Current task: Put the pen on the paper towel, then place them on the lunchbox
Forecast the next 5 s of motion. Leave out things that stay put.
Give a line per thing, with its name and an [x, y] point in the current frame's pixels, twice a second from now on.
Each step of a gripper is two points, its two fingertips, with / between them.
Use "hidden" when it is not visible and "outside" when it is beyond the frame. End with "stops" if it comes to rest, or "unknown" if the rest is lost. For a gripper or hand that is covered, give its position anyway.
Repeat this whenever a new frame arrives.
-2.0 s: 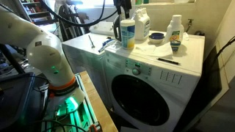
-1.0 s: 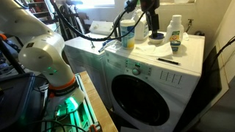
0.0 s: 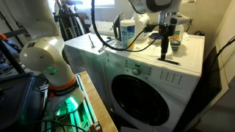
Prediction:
black pen: [169, 61] [168, 61] [168, 61] [166, 60] [161, 56] [156, 51] [153, 51] stops
gripper: [163, 59]/[163, 53] [165, 63]/[165, 58] [165, 63]/[166, 58] [165, 64]/[166, 62] [164, 55]/[164, 54] [152, 48]/[152, 47] [151, 52]/[151, 51] [152, 49]/[153, 44] [153, 47]/[153, 41] [151, 48]/[151, 43] [154, 50]/[152, 45]

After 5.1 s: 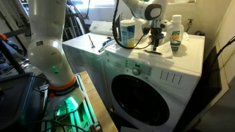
gripper: [154, 51]/[152, 46] [155, 49]/[154, 47] [156, 48]/[155, 47] [151, 51]/[151, 50] [149, 54]/[149, 53] [148, 56]/[148, 54] [150, 53]/[150, 48] [148, 58]/[148, 52] [150, 57]/[150, 51] [150, 56]/[149, 53] [150, 54]/[150, 53]

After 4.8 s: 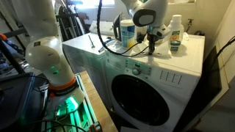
black pen: [152, 52] [154, 44] [156, 36] [158, 29] [161, 25] [161, 29] [159, 31] [158, 33] stops
white paper towel: [153, 50] [156, 42] [158, 36] [160, 29] [163, 23] [160, 26] [158, 29] [157, 31] stops
gripper: [150, 55]/[149, 54] [153, 47]/[153, 45] [153, 42]/[153, 41] [158, 28]/[158, 26] [161, 28]/[161, 26] [159, 31]/[160, 30] [158, 33]/[159, 32] [156, 35]/[157, 34] [156, 36]/[160, 32] [156, 34]/[162, 28] [156, 34]/[161, 28]

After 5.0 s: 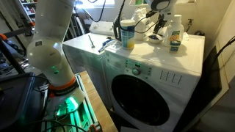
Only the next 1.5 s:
gripper: [156, 34]/[161, 28] [157, 32]/[162, 26] [161, 18]/[161, 13] [157, 7]/[152, 3]

